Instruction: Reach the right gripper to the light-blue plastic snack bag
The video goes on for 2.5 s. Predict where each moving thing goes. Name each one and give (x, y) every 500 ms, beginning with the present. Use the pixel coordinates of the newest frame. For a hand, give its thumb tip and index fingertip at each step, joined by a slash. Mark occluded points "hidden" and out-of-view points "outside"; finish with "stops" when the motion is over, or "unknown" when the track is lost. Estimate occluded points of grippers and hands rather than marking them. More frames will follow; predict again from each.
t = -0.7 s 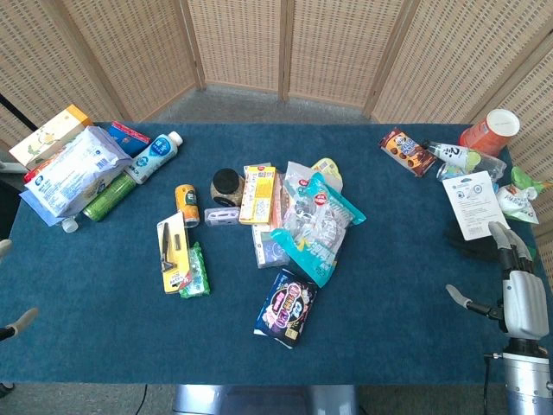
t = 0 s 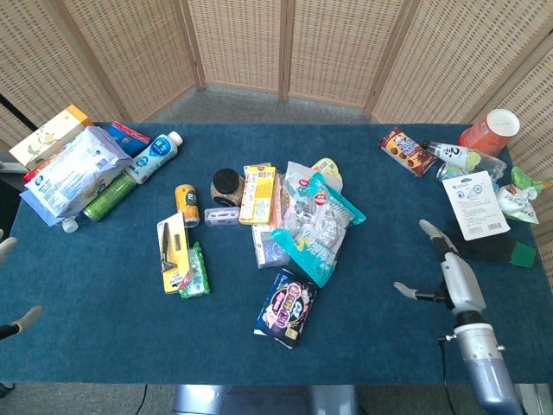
light-blue plastic snack bag: (317, 227) (317, 227) (317, 227) (317, 227) (321, 226) (327, 244)
left robot hand: (40, 308)/(15, 239) (38, 308)/(11, 239) (34, 307)/(4, 239) stops
right robot hand: (395, 284)/(421, 221) (333, 272)/(347, 213) (314, 271)/(320, 216) (307, 271)/(310, 219) (311, 267)/(314, 221) (309, 259)/(315, 237)

